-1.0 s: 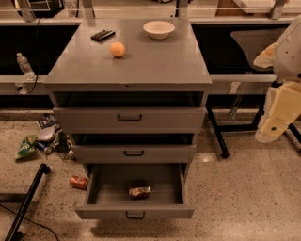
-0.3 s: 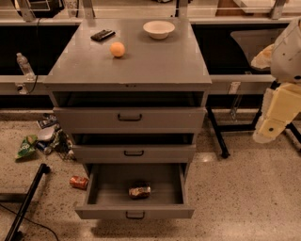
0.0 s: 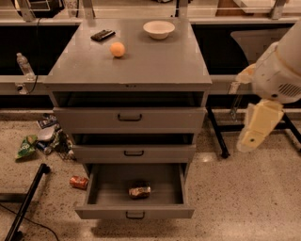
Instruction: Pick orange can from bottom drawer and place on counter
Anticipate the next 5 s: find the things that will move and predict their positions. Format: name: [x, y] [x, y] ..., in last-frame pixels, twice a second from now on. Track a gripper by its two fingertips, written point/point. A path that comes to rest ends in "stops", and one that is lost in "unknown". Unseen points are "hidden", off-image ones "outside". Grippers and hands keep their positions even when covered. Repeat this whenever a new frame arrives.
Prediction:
robot gripper: [244, 149]/[237, 79] [215, 163]/[210, 104] [189, 177]/[184, 126] [175, 183]/[173, 135] [172, 182]/[172, 136] [165, 187]/[168, 145] [159, 192]/[164, 155] [154, 196]/[160, 162] [153, 197]/[159, 163] [149, 197]/[154, 166] [145, 198]/[151, 169]

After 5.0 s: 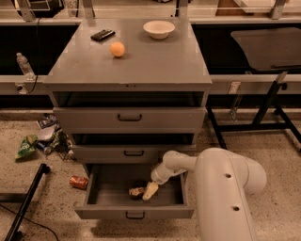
orange can: [140, 192] [140, 192] [140, 192] [140, 191] [139, 191] [142, 189] [152, 177] [152, 188] [152, 198] [152, 210] [153, 209]
robot gripper: [145, 198]/[151, 169] [142, 200]/[147, 171] [140, 201]/[143, 173] [139, 200]/[140, 177] [137, 196]/[137, 184] [139, 194]/[140, 182] [148, 183]/[151, 171] [147, 193]/[151, 181] [147, 203]/[151, 191] [146, 216]/[152, 202] [147, 215]/[153, 201]

